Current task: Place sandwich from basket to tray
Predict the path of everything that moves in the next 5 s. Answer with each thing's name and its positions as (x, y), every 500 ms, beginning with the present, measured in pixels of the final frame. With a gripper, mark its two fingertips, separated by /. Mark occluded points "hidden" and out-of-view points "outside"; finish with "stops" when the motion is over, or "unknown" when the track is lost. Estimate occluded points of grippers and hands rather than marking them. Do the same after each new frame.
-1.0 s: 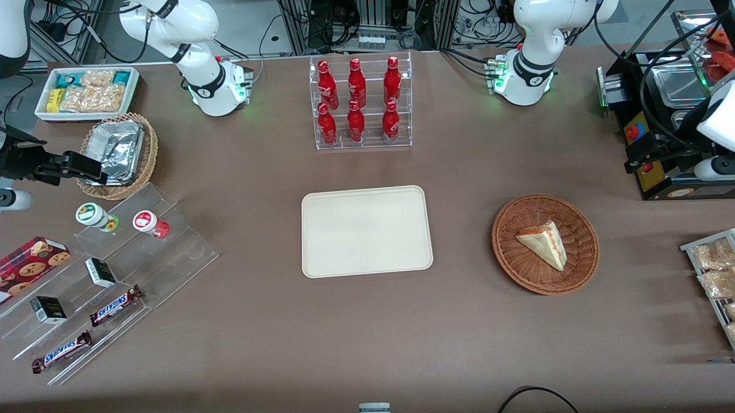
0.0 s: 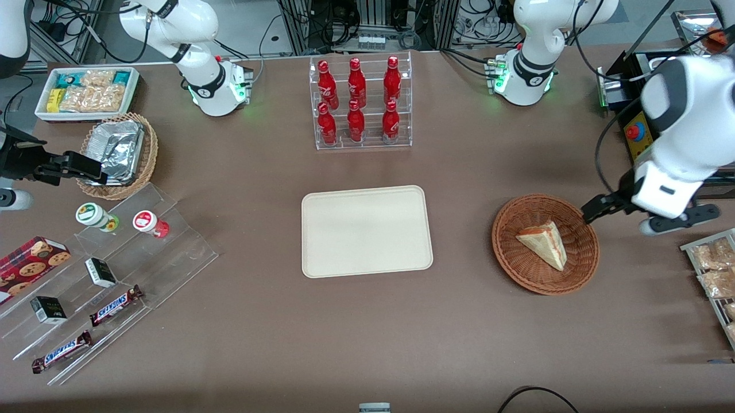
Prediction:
triangular sandwich: (546, 243) (546, 243) (546, 243) (546, 243) (546, 243) (546, 243) (540, 248) (516, 248) (492, 249) (450, 241) (403, 231)
gripper: (588, 220)/(624, 210) (560, 238)/(588, 224) (549, 242)/(574, 227) (543, 247)/(568, 231) (538, 246)/(563, 231) (538, 244)/(557, 232) (537, 245)/(545, 240) (542, 243)/(547, 240) (497, 236)/(503, 234) (422, 228)/(428, 227) (384, 215)/(390, 215)

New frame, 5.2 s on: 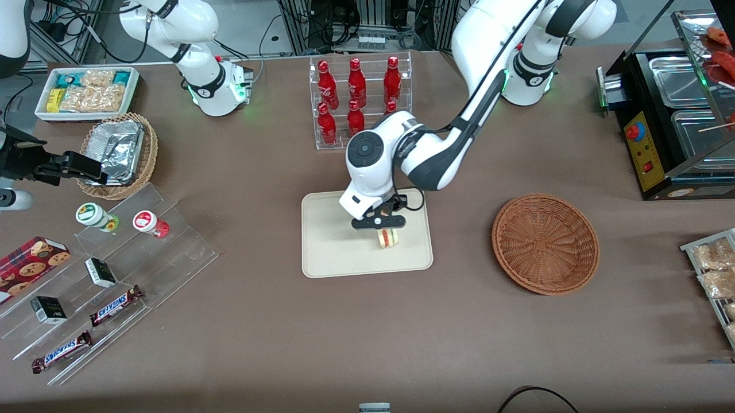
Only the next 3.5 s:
triangular sandwich: (386, 227) (374, 223) stops
gripper: (382, 214)/(387, 213) (372, 211)/(378, 211) (371, 215)/(376, 216) (361, 216)/(380, 217) (366, 205)/(400, 204) (436, 190)/(478, 186) (522, 181)/(568, 181) (592, 171)/(640, 173)

